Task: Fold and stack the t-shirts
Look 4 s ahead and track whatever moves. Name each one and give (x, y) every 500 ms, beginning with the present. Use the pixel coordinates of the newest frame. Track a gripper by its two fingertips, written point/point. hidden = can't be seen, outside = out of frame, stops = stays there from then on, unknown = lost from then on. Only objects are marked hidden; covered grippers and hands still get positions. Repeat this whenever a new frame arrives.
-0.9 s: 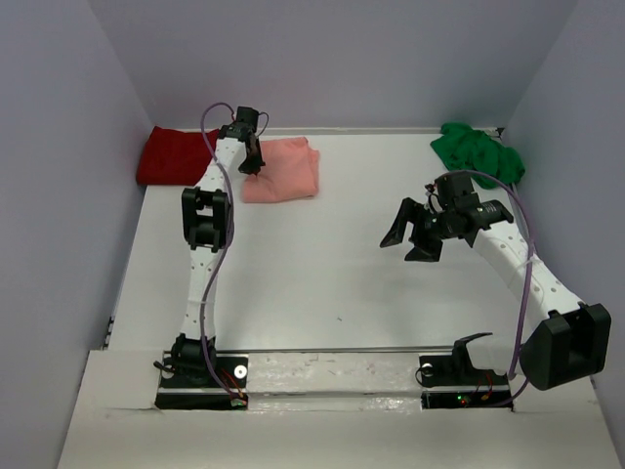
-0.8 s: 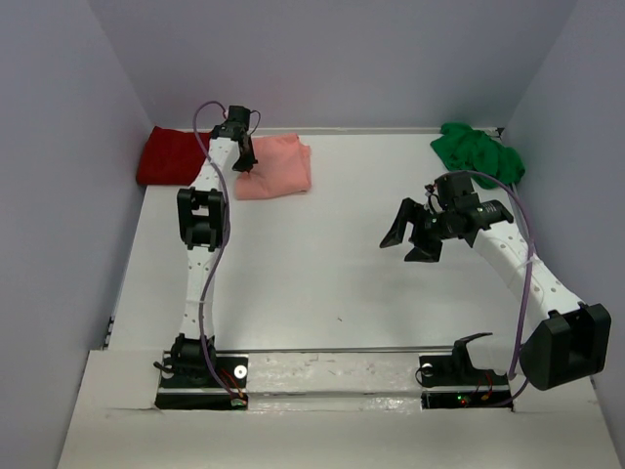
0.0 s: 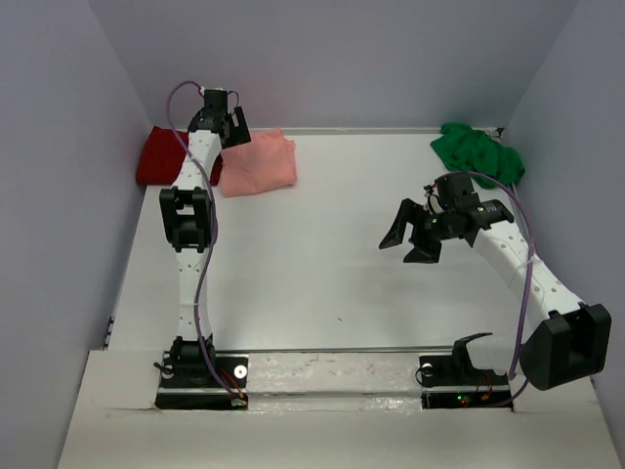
folded pink t-shirt: (258, 162) (258, 162) (258, 162) (258, 162) (258, 161) (259, 153) stops
left gripper: (224, 149)/(251, 141) (245, 121)/(249, 119) (250, 182)/(253, 180) (253, 187)/(256, 185) (256, 192)/(259, 191) (255, 186)/(258, 185) (235, 178)/(256, 176) (223, 160)/(258, 152) (219, 179)/(260, 166)

